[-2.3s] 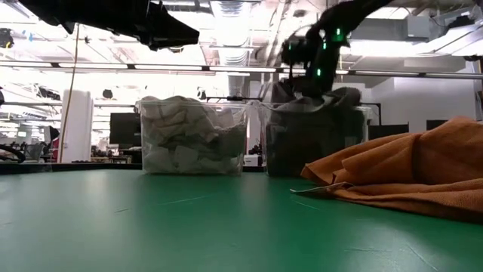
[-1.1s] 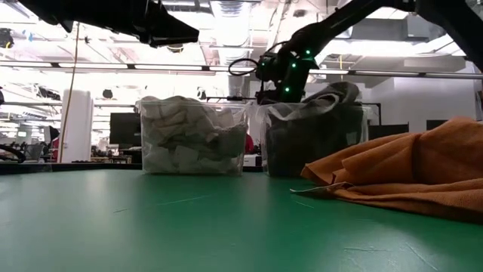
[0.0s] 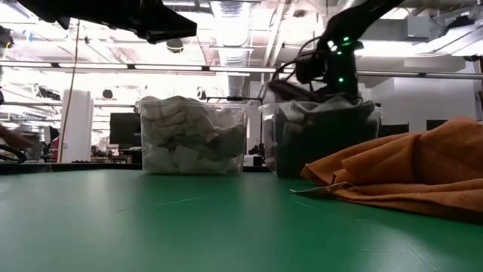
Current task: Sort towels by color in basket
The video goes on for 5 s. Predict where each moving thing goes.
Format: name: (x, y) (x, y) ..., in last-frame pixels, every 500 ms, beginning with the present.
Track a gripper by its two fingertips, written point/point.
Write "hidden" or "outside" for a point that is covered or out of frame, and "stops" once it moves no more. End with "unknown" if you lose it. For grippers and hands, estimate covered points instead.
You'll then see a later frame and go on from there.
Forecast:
dark gray towel: (319, 103) (312, 105) (312, 105) (312, 105) (312, 105) (312, 105) (312, 105) (311, 105) (310, 104) (309, 104) (311, 110)
robot's left gripper: (195, 32)/(195, 27) (194, 29)/(193, 24) (188, 28)/(187, 22) (183, 26)/(182, 20) (178, 34)/(176, 30) (171, 32)/(169, 25) (171, 31)/(169, 25) (170, 33)/(168, 27) (170, 36)/(167, 31) stops
robot's right gripper: (345, 146)/(348, 145) (328, 96)/(333, 96) (291, 73)/(288, 70) (297, 110)/(291, 101) (301, 111)/(297, 103) (340, 108)/(336, 96) (316, 111)/(314, 101) (317, 120)/(316, 114) (305, 79)/(305, 78) (295, 105)/(295, 105) (298, 136)/(299, 135)

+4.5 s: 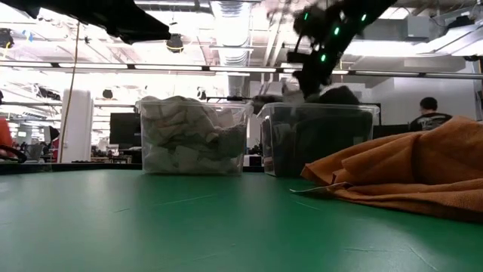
orange towel: (411, 170) (411, 170) (411, 170) (411, 170) (411, 170) (411, 170) (411, 170) (410, 170) (401, 167) (392, 165) (334, 48)
robot's right gripper: (295, 105)/(295, 105) (298, 136)/(299, 135) (296, 74)/(303, 78) (283, 134)/(288, 136) (288, 89)/(294, 93) (332, 136)/(337, 135) (328, 76)/(333, 80) (388, 86)/(379, 100) outside/(448, 181) (395, 146)/(393, 146) (329, 5)/(330, 5)

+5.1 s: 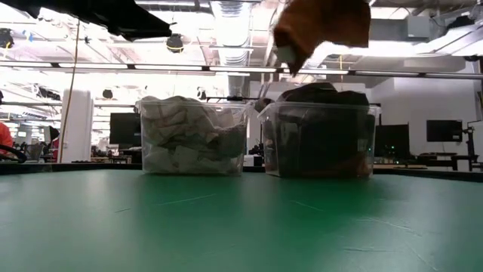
orange towel: (322, 24) (314, 76) (313, 98) (319, 100) (320, 100) (314, 106) (310, 115) (310, 107) (310, 107) (309, 102) (317, 114)
dark gray towel: (314, 103) (315, 108) (319, 112) (325, 114) (327, 114) (328, 116) (334, 119) stops
clear plastic bin of dark towels: (319, 141) (319, 141) (322, 141) (327, 141) (328, 141) (328, 141) (335, 142) stops
robot's right gripper: outside (313, 62)/(313, 62) (295, 136)/(296, 136) (298, 124)/(304, 123) (305, 70)/(312, 74) (296, 126)/(303, 127) (311, 152)/(318, 152) (312, 84)/(317, 86) (299, 95)/(300, 95) (297, 95)/(297, 95) (323, 117)/(323, 117)

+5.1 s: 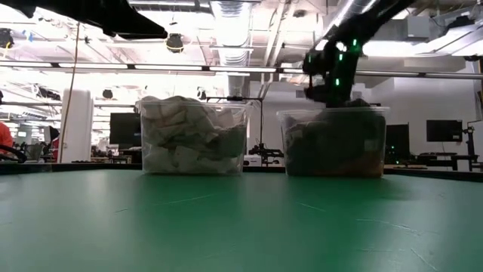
orange towel: (318, 117) (307, 115) (301, 110) stops
clear plastic bin of dark towels: (334, 142) (324, 141) stops
robot's left gripper: (166, 35)/(163, 32) (166, 36)/(163, 33) (159, 21)/(155, 16) (137, 26)/(134, 19) (126, 43)/(122, 39) (129, 72)/(127, 71) stops
robot's right gripper: (326, 134)/(327, 134) (305, 118)/(306, 119) (315, 64)/(319, 70) (353, 53)/(354, 61) (373, 53)/(372, 62) (370, 59)/(370, 67) (369, 76)/(369, 83) (370, 89)/(370, 95) stops

